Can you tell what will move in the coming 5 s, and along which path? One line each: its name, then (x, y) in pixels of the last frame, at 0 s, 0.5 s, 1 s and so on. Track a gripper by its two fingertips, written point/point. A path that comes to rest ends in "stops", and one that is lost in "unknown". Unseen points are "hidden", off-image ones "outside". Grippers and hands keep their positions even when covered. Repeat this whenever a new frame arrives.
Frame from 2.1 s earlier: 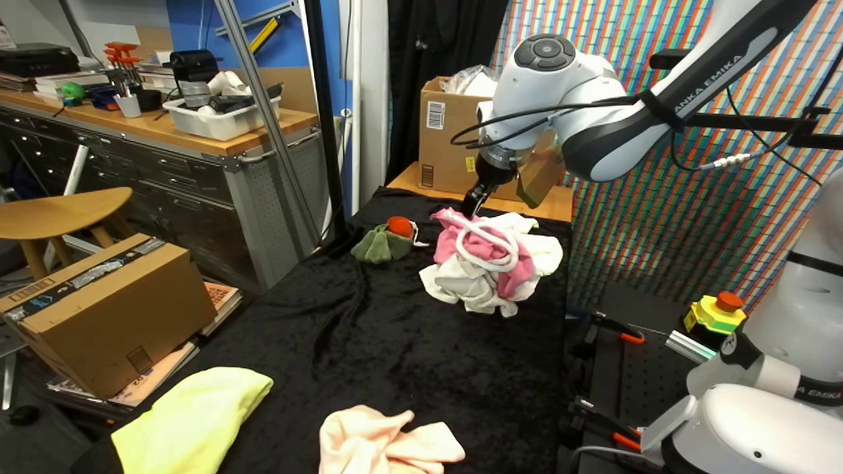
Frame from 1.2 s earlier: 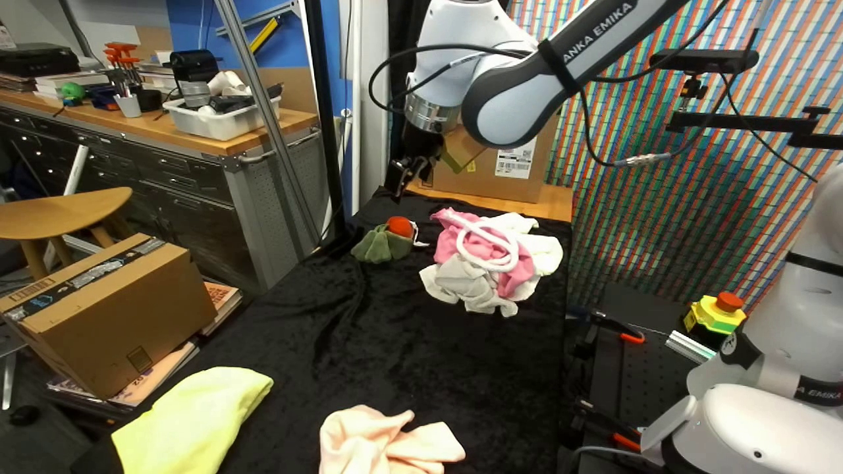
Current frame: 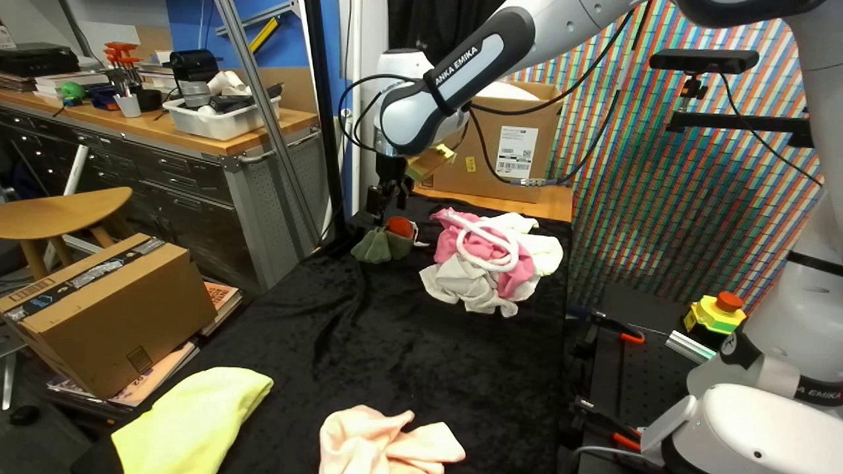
red and green plush toy: (386, 241) (386, 241) (386, 241) (385, 241) (385, 242) (382, 242) (383, 241) (392, 241) (413, 243) (423, 249) (425, 254)
gripper: (400, 209)/(379, 225) (405, 211)/(386, 226) (411, 216)/(392, 231) (409, 223)/(391, 237) (407, 225)/(390, 239) (401, 231)/(394, 236) (396, 232)/(395, 234) (406, 228)/(404, 229) (431, 226)/(429, 228) (441, 238)/(439, 239) (451, 243)/(449, 244)

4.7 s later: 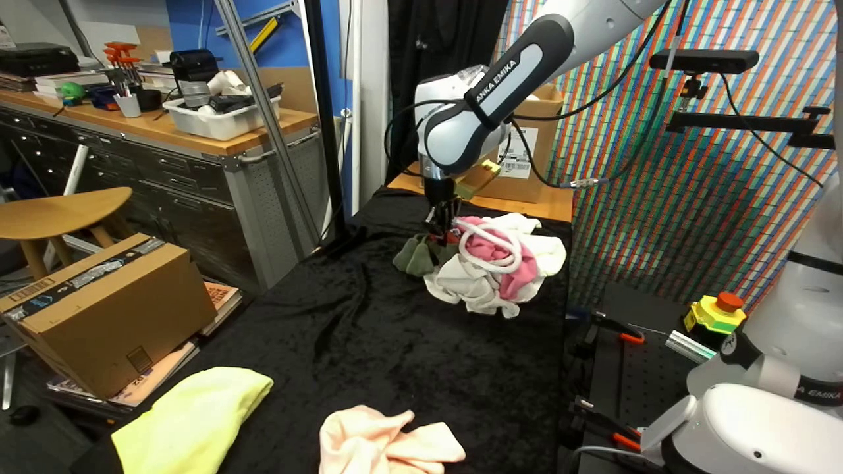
gripper: (446, 243)/(444, 244) (451, 243)/(448, 246) (451, 232)/(435, 246) (439, 216)/(420, 234) (406, 243)/(391, 269) (388, 288)/(378, 322) (348, 331)/(340, 375) (307, 354)/(297, 405) (277, 360)/(264, 413) (250, 377)/(234, 435) (228, 384)/(208, 444)

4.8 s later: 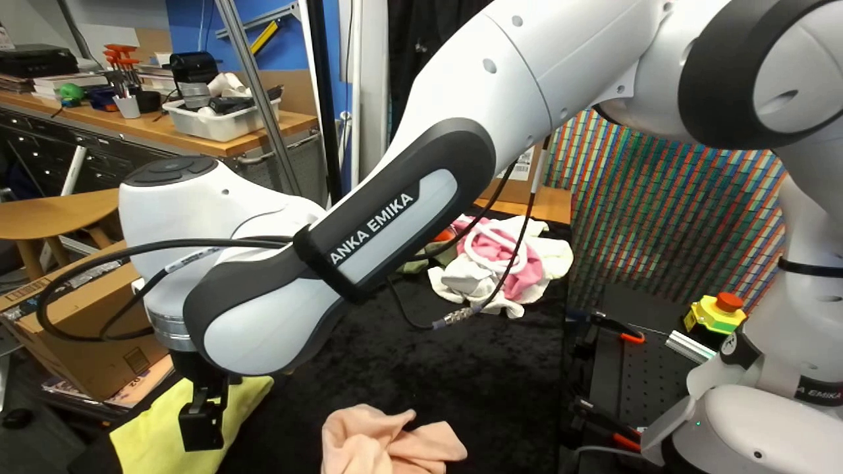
yellow cloth: (190, 424) (190, 424) (190, 424) (188, 421) (190, 420) (192, 413) (209, 358) (286, 273) (359, 254) (428, 241) (440, 242)
gripper: (234, 384)/(215, 443) (229, 380)/(210, 438) (232, 378)/(217, 425) (225, 392)/(221, 405) (230, 397)/(230, 400) (223, 378)/(223, 381) (214, 309)/(213, 312) (271, 235)/(269, 237) (362, 197)/(360, 199) (434, 207)/(433, 209) (466, 208)/(465, 209)

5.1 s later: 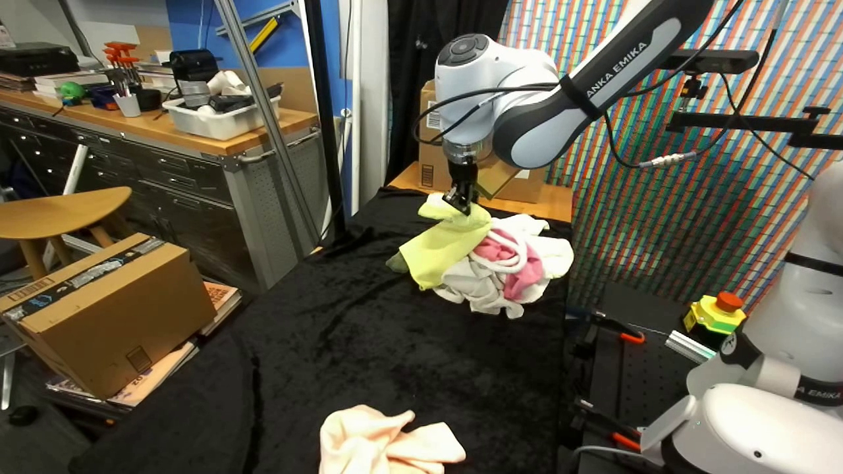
gripper: (472, 206)/(467, 211) (482, 192)/(461, 212) (458, 184)/(432, 212) (426, 240)/(402, 279) (407, 341)/(381, 393) (380, 404)/(354, 469) (376, 444)/outside (387, 456)/outside (389, 458)/outside (378, 459)/outside (374, 461)/outside

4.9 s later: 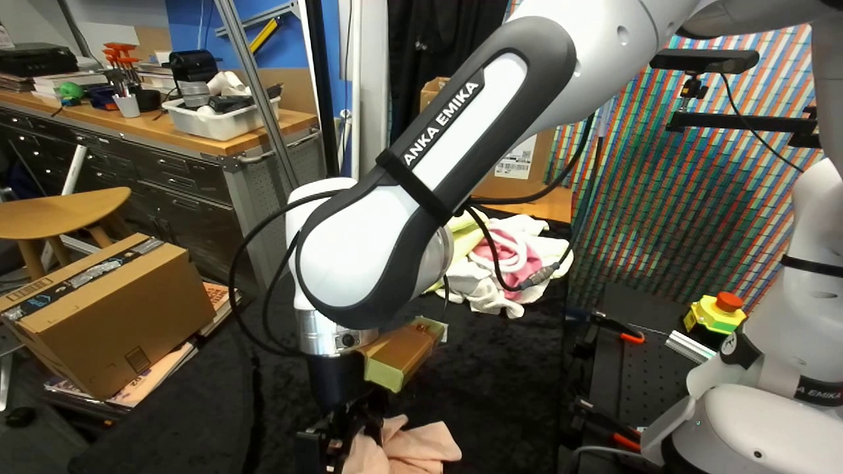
peach cloth: (391, 449) (392, 449) (390, 447) (391, 381) (392, 306) (392, 230) (419, 168) (439, 148) (460, 163) (483, 194) (498, 210)
gripper: (375, 459)/outside outside outside (339, 389)/(337, 390) (351, 266)/(349, 265) (387, 179)/(386, 177) (423, 117)/(422, 115) (446, 104)/(445, 103) (463, 129)/(462, 129) (497, 165)/(496, 165) (494, 194)/(493, 195)

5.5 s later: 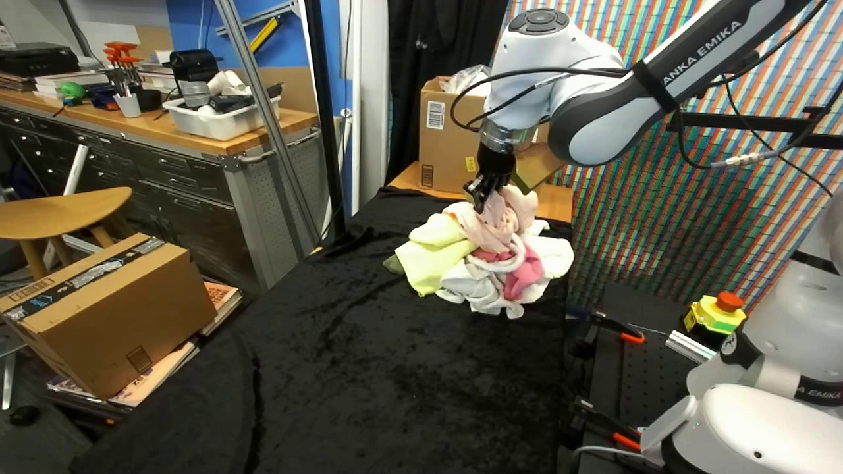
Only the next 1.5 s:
gripper: (488, 203)/(479, 210) (498, 183)/(471, 200) (495, 160)/(465, 177) (495, 159)/(468, 175)

